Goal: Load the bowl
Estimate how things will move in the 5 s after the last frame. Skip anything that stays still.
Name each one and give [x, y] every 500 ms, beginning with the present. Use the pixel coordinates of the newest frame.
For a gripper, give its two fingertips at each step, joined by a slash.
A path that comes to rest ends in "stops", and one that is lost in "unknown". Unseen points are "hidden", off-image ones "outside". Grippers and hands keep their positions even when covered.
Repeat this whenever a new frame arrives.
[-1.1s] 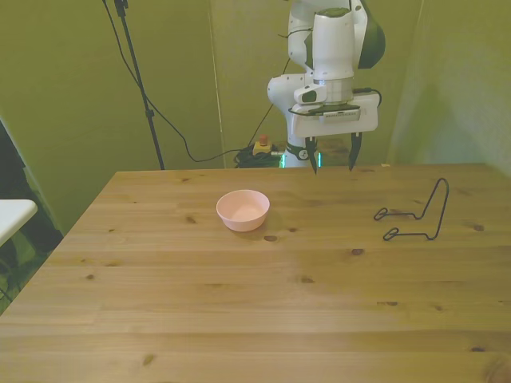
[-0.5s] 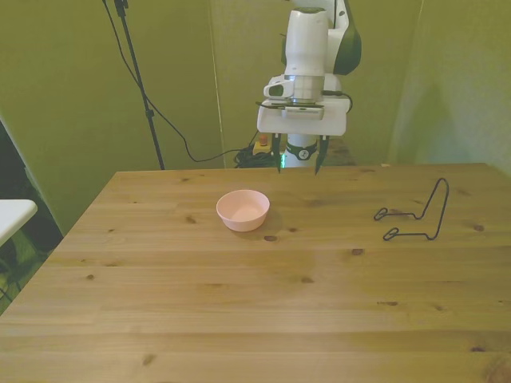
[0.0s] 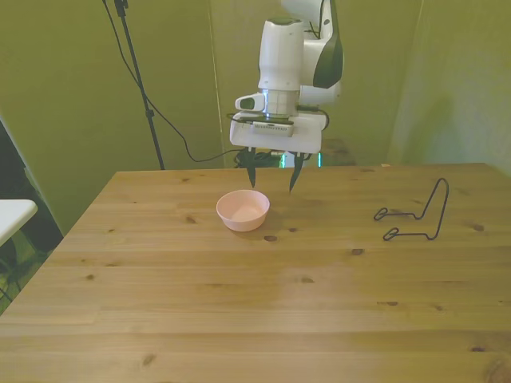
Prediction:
pink bowl: [243, 211] [243, 211] [243, 211] [243, 211] [251, 211] [297, 201] [343, 191] [374, 189] [400, 187] [409, 192] [412, 198]
gripper: [254, 185]/[287, 189] [250, 208]/[283, 213] [251, 212]/[283, 217] [258, 213]/[277, 217] [272, 216]/[275, 216] [308, 200]/[308, 200] [368, 178]/[368, 178] [405, 170]/[405, 170] [423, 167]/[423, 167] [431, 168]/[431, 168] [429, 174]/[429, 174]

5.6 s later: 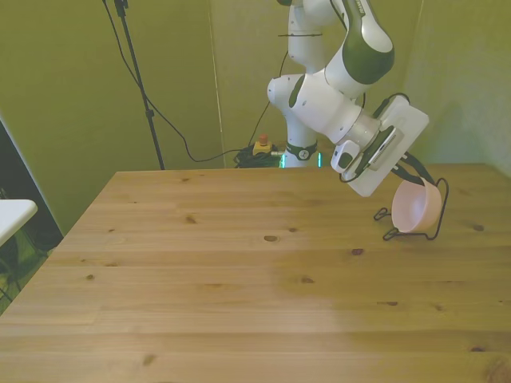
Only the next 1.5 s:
gripper: [430, 185]/[430, 185] [430, 187]/[430, 187] [427, 190]/[434, 183] [394, 181]/[416, 160]

